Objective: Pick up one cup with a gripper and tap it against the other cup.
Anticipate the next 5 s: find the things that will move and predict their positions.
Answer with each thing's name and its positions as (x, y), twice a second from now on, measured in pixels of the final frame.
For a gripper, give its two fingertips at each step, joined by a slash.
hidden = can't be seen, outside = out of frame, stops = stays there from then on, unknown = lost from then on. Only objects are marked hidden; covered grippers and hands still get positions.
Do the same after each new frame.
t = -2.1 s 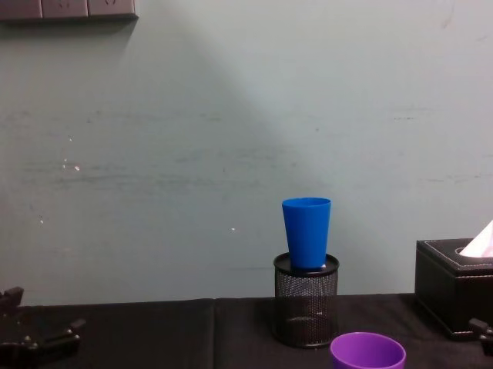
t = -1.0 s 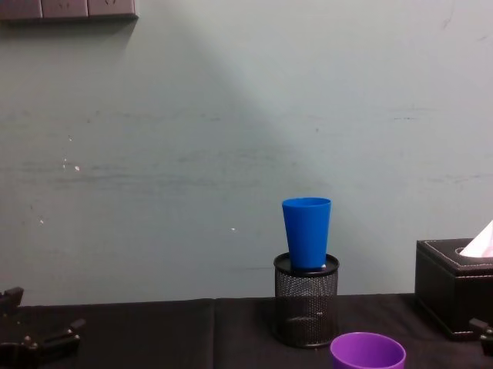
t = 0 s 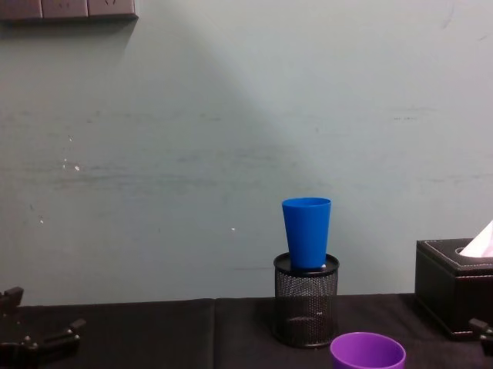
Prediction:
robot's right gripper: (475, 327)/outside (475, 327)/outside (475, 327)/outside (473, 310)/outside (468, 324)/outside outside/(461, 359) outside/(412, 353) outside/(381, 338) outside/(369, 340) outside/(372, 344) outside/(368, 345)

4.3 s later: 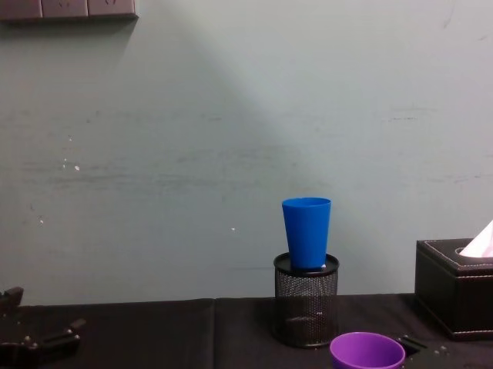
purple plastic cup: (365, 367) (365, 367) (364, 367) (363, 349) (361, 316) (360, 284) (359, 252) stops
robot's right gripper: outside/(371, 344) outside/(371, 344) outside/(366, 347) (330, 349)/(363, 326) (326, 272)/(359, 257) (326, 238)/(358, 225) (324, 228)/(356, 214) stops

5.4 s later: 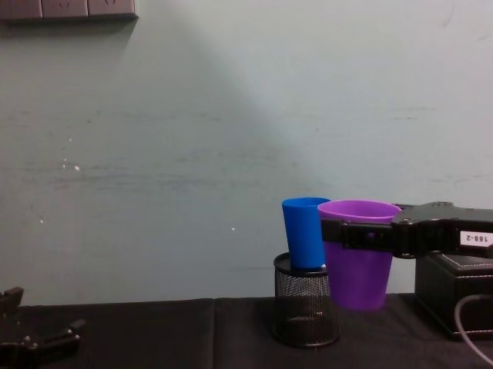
purple plastic cup: (358, 254) (358, 254) (358, 254) (349, 252) (334, 249) (320, 246) (316, 244) (315, 239) (313, 235) (312, 231) (312, 230)
robot's right gripper: (323, 229)/(355, 215) (323, 229)/(355, 215) (323, 229)/(355, 215) (308, 229)/(340, 215) (301, 230)/(333, 220) (290, 224)/(321, 216) (289, 223)/(319, 216) (288, 219)/(317, 212) (289, 212)/(318, 206) stops

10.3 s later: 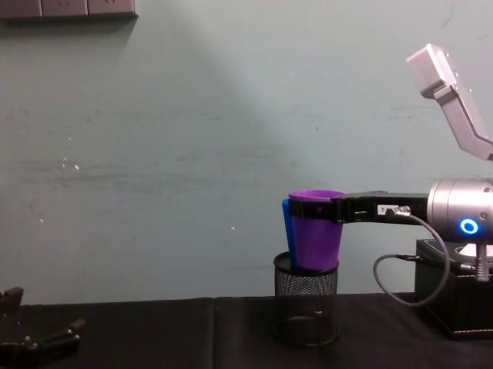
purple plastic cup: (317, 228) (313, 225) (318, 238) (339, 296) (346, 328) (350, 352) (352, 364) (352, 367) stops
robot's right gripper: (290, 207)/(319, 201) (285, 201)/(315, 195) (289, 215)/(319, 206) (309, 280)/(336, 260) (318, 335)/(344, 312) (319, 351)/(346, 327) (325, 354)/(351, 330) (323, 359)/(349, 334) (323, 359)/(349, 334) (321, 362)/(354, 330) (320, 364)/(356, 329)

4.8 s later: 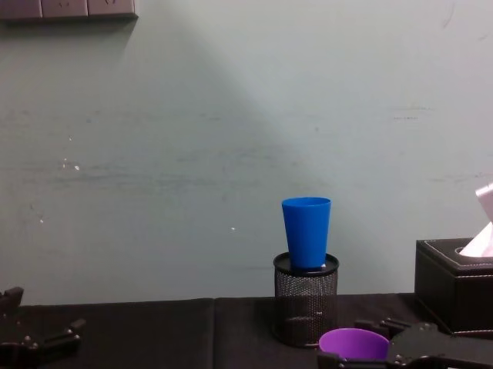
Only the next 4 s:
robot's right gripper: (320, 364)/(356, 329) (323, 313)/(362, 285) (376, 279)/(435, 261) (370, 334)/(428, 310) (378, 331)/(436, 307) stops

